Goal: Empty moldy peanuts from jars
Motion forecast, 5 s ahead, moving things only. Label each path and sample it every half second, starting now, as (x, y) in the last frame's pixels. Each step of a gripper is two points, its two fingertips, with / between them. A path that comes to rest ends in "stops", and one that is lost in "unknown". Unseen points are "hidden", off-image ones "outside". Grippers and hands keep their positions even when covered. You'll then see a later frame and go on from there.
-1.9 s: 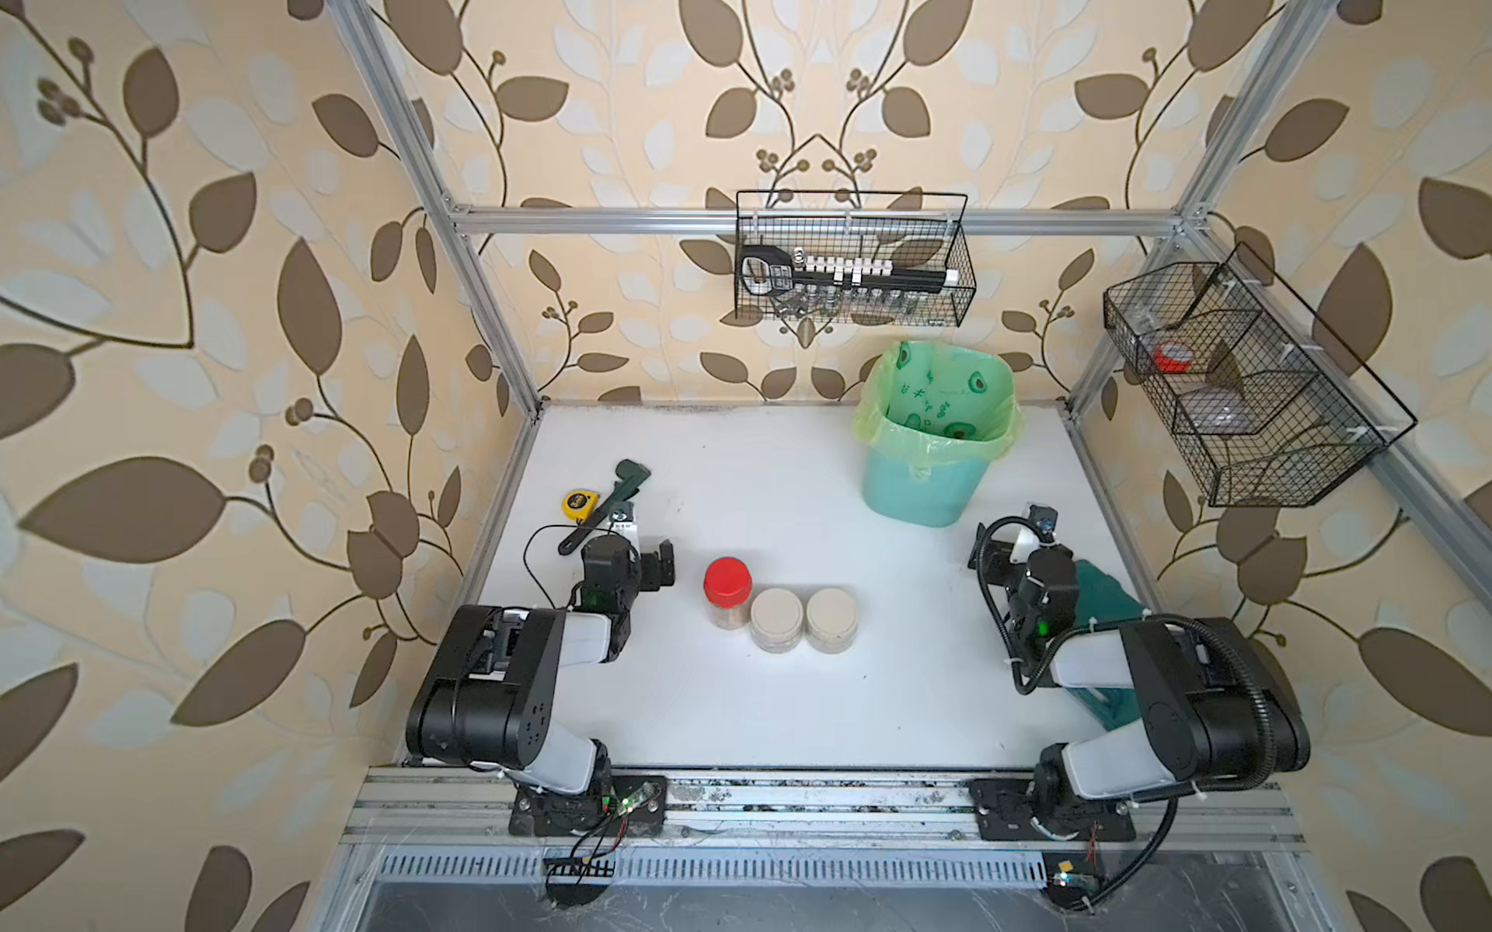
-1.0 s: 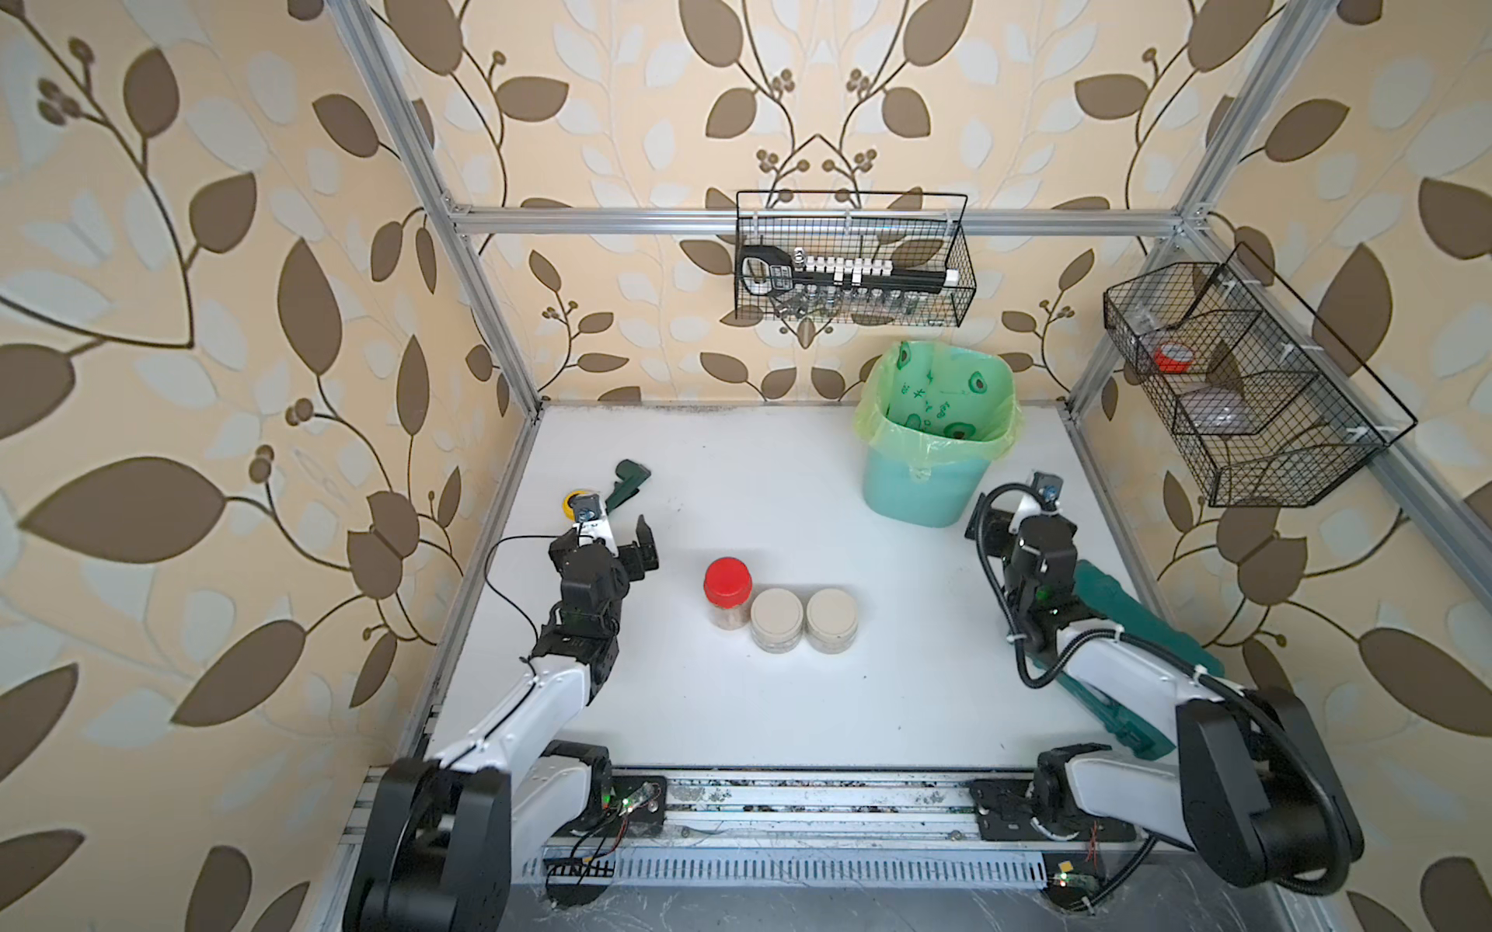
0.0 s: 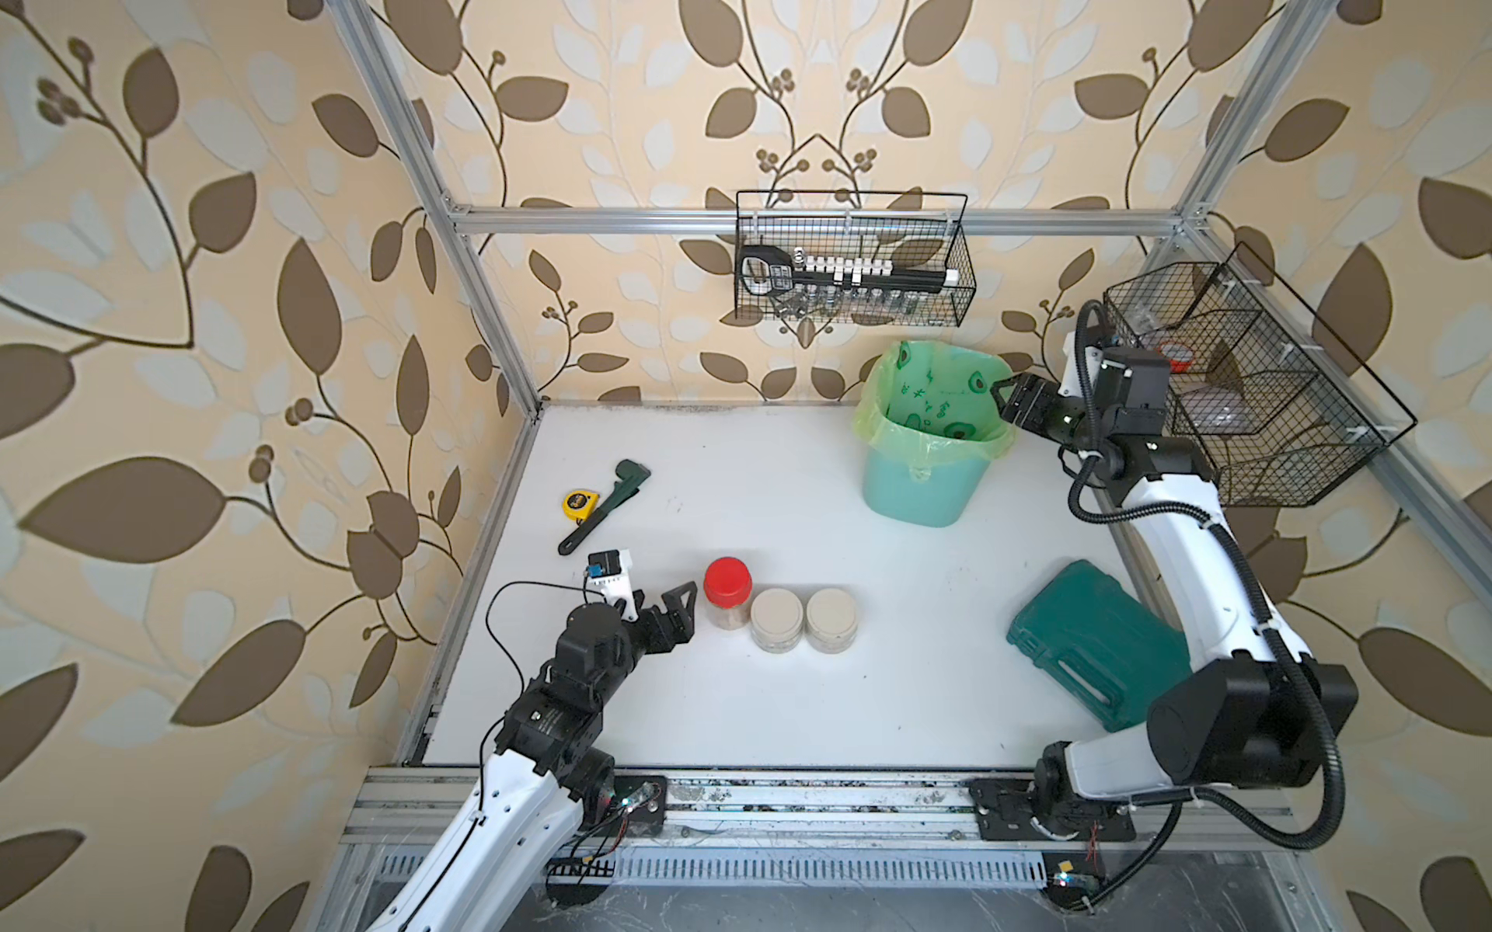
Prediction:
green bin with bag liner: (935, 431) (933, 430) (931, 429) (891, 439) (864, 450) (861, 452) (849, 452) (829, 452) (803, 452) (783, 452) (782, 452)
robot's right gripper: (995, 387)/(1035, 403) (996, 392)/(1023, 403) (983, 407)/(1009, 414) (955, 412)/(966, 415) (920, 426)/(938, 431) (913, 425)/(933, 432) (899, 428)/(920, 436) (880, 424)/(902, 432) (846, 429)/(864, 435) (832, 427)/(851, 432) (839, 407)/(884, 411)

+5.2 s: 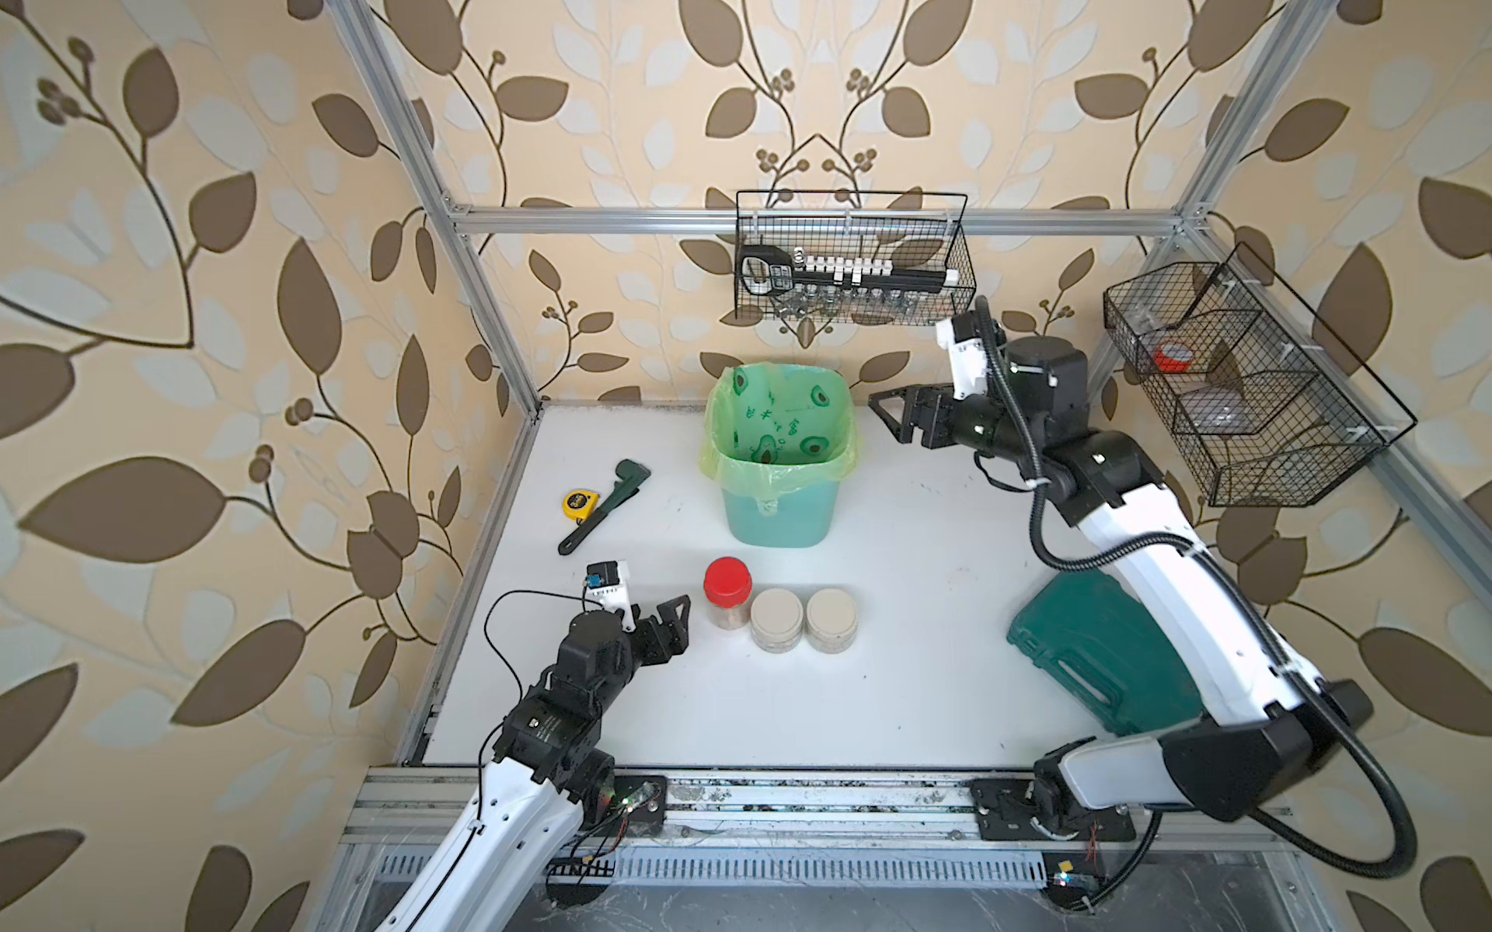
peanut jar with red lid: (727, 592) (727, 592) (727, 592) (727, 592) (727, 592) (727, 592) (732, 583) (783, 561) (866, 555) (864, 572) (843, 583)
robot's left gripper: (639, 608)/(687, 601) (649, 623)/(695, 609) (654, 620)/(701, 605) (643, 615)/(697, 596) (627, 627)/(681, 603) (626, 626)/(680, 602) (631, 625)/(685, 603) (663, 604)/(711, 595) (742, 569)/(777, 585) (790, 571)/(819, 613) (824, 591)/(842, 639)
robot's right gripper: (870, 399)/(915, 395) (827, 576)/(862, 550) (746, 601)/(789, 570) (704, 587)/(751, 553) (705, 594)/(752, 560) (704, 601)/(748, 569) (711, 601)/(745, 576) (752, 551)/(787, 530) (853, 565)/(885, 549) (851, 577)/(873, 558) (830, 598)/(843, 578)

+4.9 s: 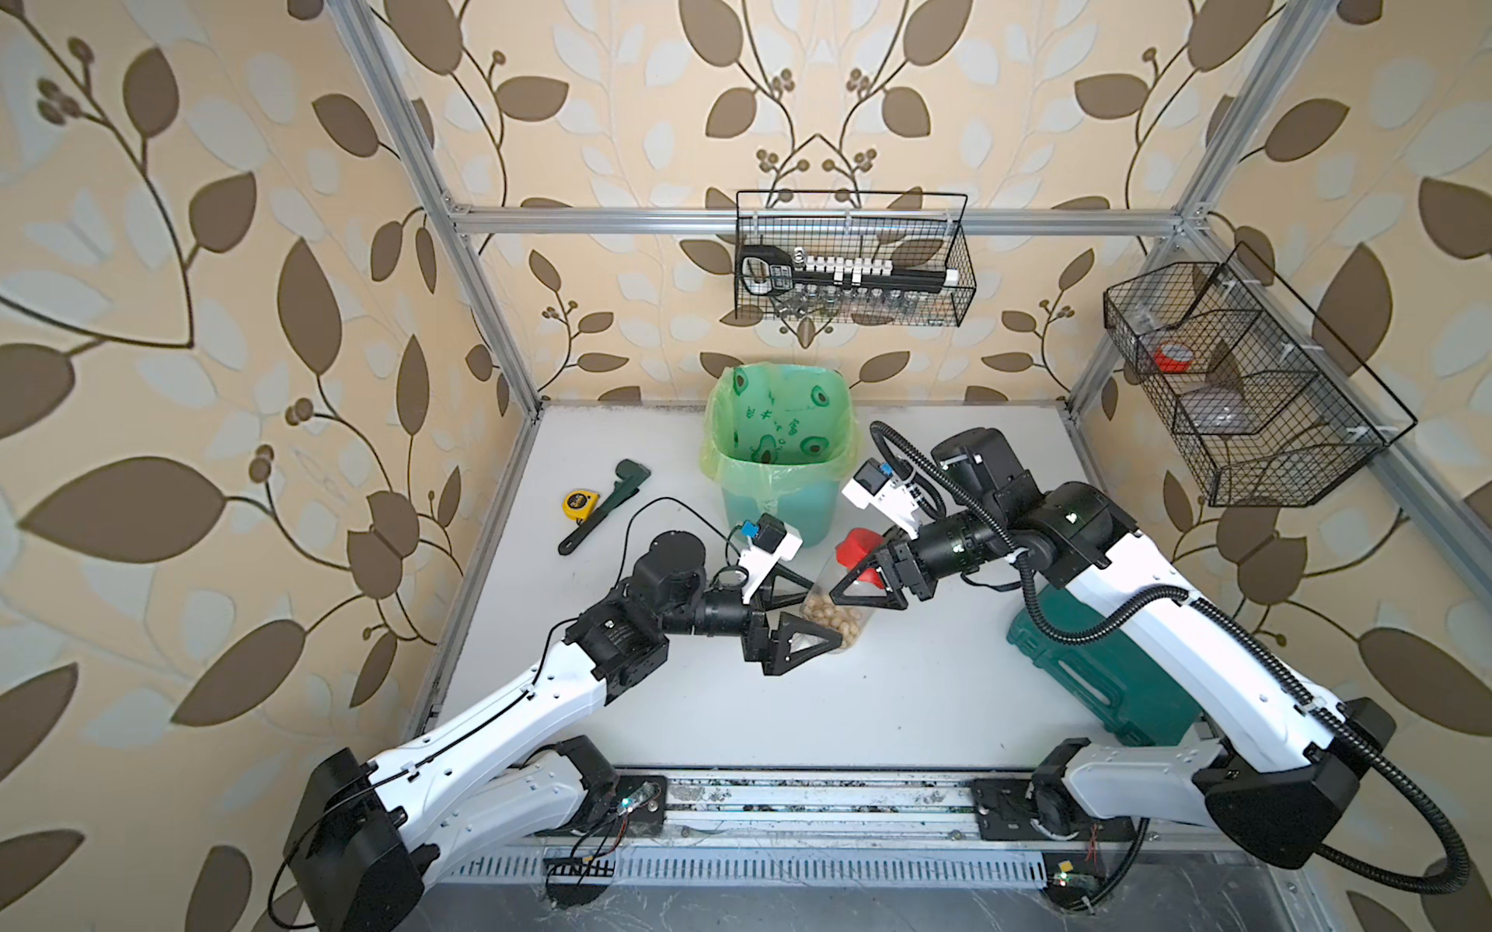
peanut jar with red lid: (846, 582) (830, 587) (828, 587) (826, 581) (826, 574) (821, 566) (815, 558) (801, 537) (794, 519) stops
robot's left gripper: (820, 592)/(839, 639) (839, 601)/(853, 647) (841, 608)/(851, 645) (835, 588)/(850, 640) (833, 584)/(850, 634) (838, 593)/(850, 632) (828, 575)/(846, 613) (804, 538)/(833, 571) (801, 520)/(833, 552) stops
robot's right gripper: (834, 595)/(849, 576) (818, 603)/(829, 582) (816, 601)/(826, 581) (817, 589)/(826, 569) (816, 589)/(824, 569) (816, 591)/(826, 568) (843, 562)/(858, 533) (848, 495)/(868, 473) (787, 470)/(817, 455) (764, 473)/(801, 457) (767, 473)/(803, 458)

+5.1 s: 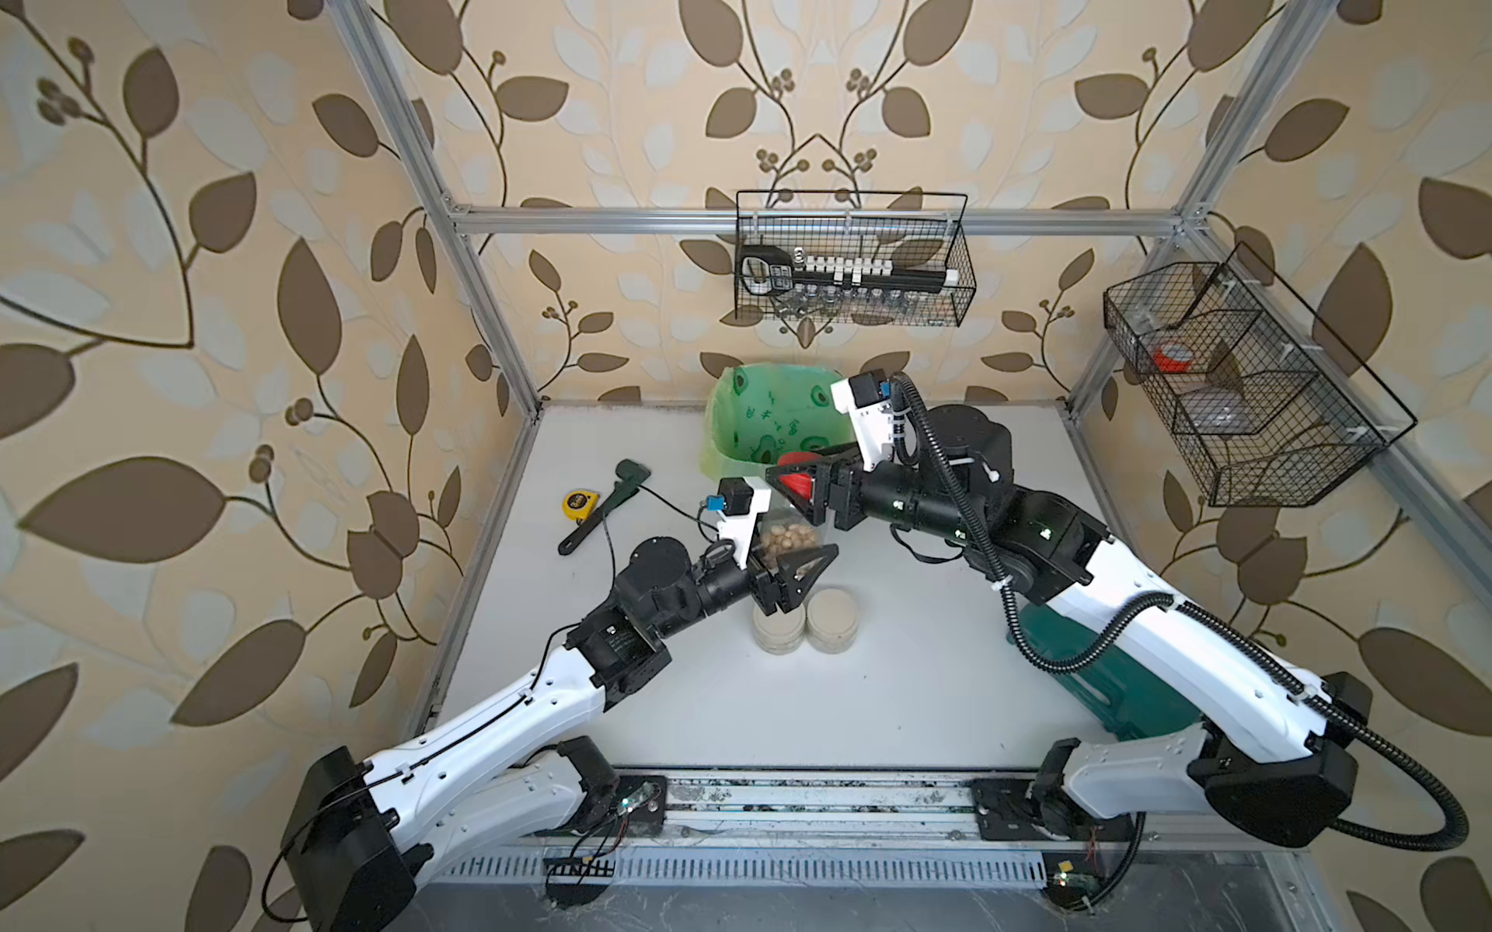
peanut jar with red lid: (795, 515) (795, 517) (799, 515) (813, 512) (832, 508) (842, 521) (847, 522) (836, 509) (819, 504) stops
robot's left gripper: (803, 515)/(835, 548) (802, 517)/(834, 550) (804, 519)/(835, 553) (833, 521)/(854, 557) (857, 524)/(866, 564) (874, 544)/(868, 594) (877, 539)/(878, 583) (843, 518)/(865, 555) stops
robot's right gripper: (768, 473)/(804, 458) (777, 470)/(809, 456) (779, 473)/(808, 459) (803, 469)/(819, 455) (820, 474)/(821, 450) (842, 509)/(821, 470) (852, 505)/(826, 461) (856, 466)/(878, 439) (806, 450)/(845, 435) (800, 454)/(827, 446) (805, 456)/(830, 447)

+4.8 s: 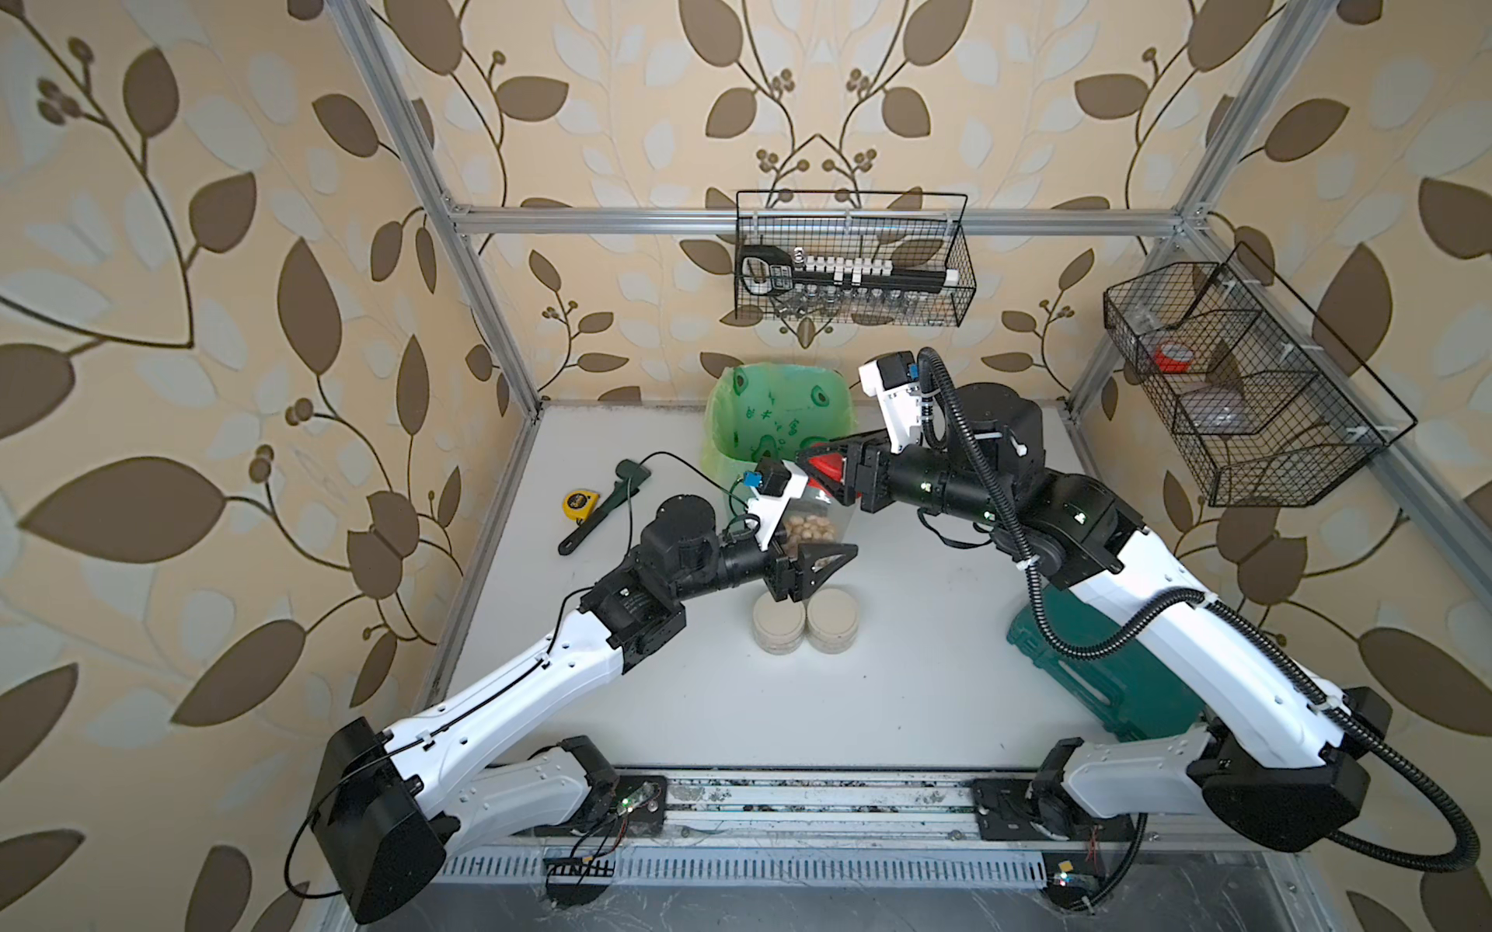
robot's left gripper: (828, 514)/(855, 550) (849, 523)/(865, 559) (862, 537)/(866, 575) (859, 542)/(865, 580) (833, 521)/(852, 559) (824, 516)/(846, 553) stops
robot's right gripper: (799, 456)/(827, 447) (818, 462)/(832, 450) (837, 479)/(827, 457) (843, 489)/(836, 452) (821, 491)/(858, 453) (825, 481)/(863, 452) (821, 492)/(862, 461) (829, 496)/(871, 468) (847, 496)/(887, 470) (805, 456)/(843, 432) (782, 461)/(818, 443)

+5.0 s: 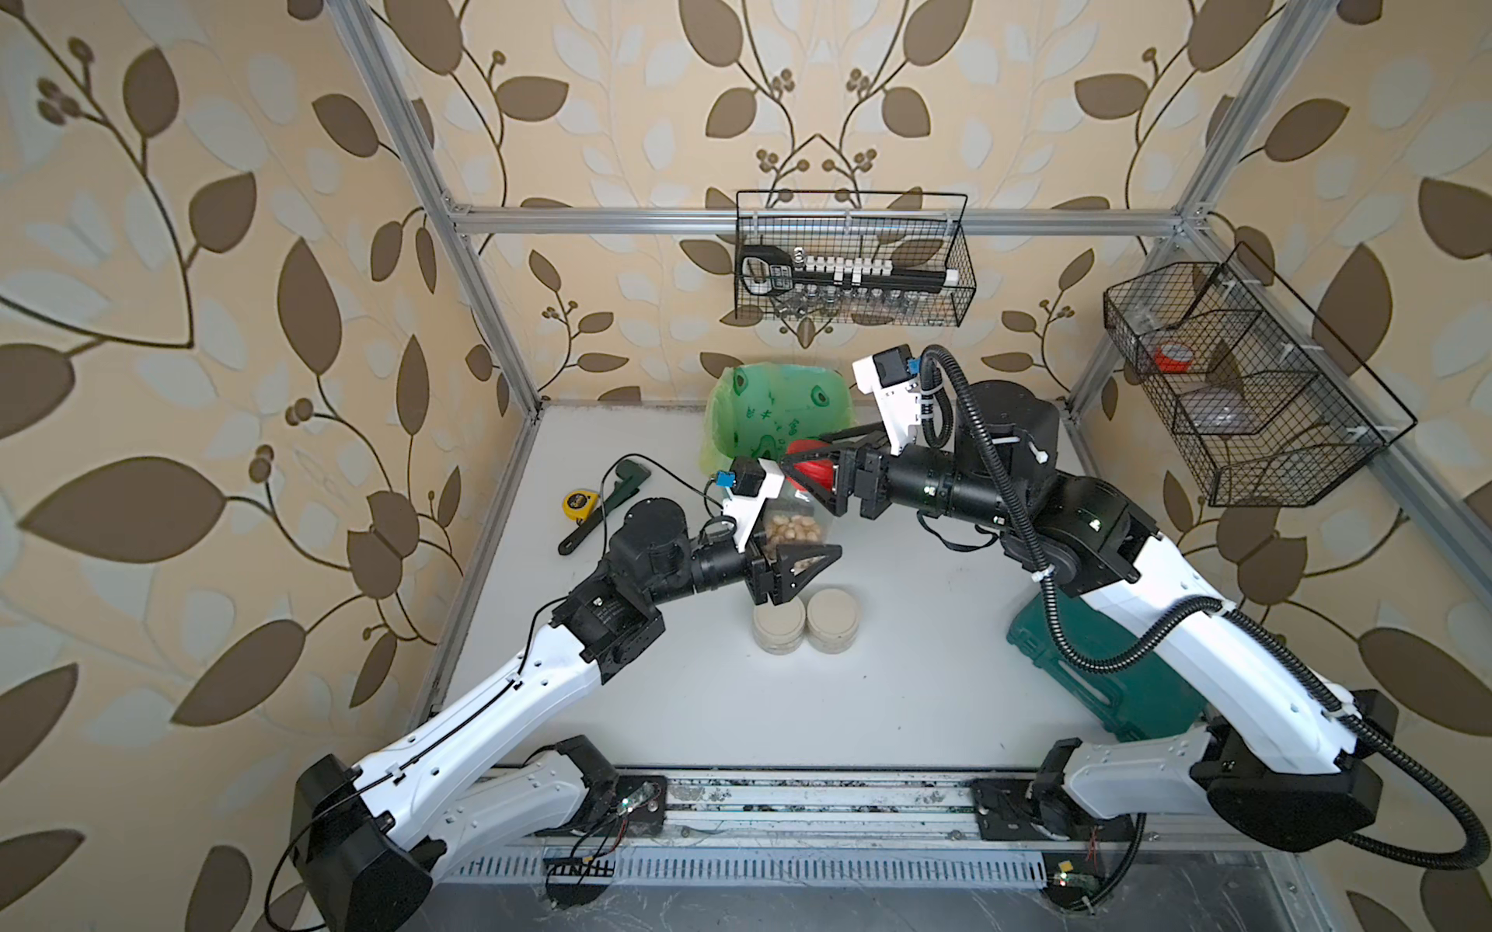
peanut jar with red lid: (802, 501) (802, 501) (825, 516) (833, 524) (838, 528) (821, 513) (801, 503) (788, 493) (786, 492) (787, 493) (807, 497)
robot's left gripper: (815, 512)/(839, 550) (815, 512)/(839, 551) (837, 531)/(853, 570) (854, 536)/(859, 580) (856, 543)/(859, 587) (832, 522)/(850, 563) (797, 500)/(829, 534) (789, 495)/(822, 529) (789, 495)/(822, 529) (790, 496)/(823, 530) (810, 502)/(837, 540)
robot's right gripper: (782, 461)/(818, 443) (785, 458)/(813, 445) (825, 477)/(835, 463) (846, 489)/(833, 462) (859, 509)/(828, 469) (867, 477)/(869, 443) (822, 440)/(859, 426) (776, 430)/(819, 420) (763, 437)/(809, 428) (768, 447)/(799, 438) (790, 451)/(812, 440)

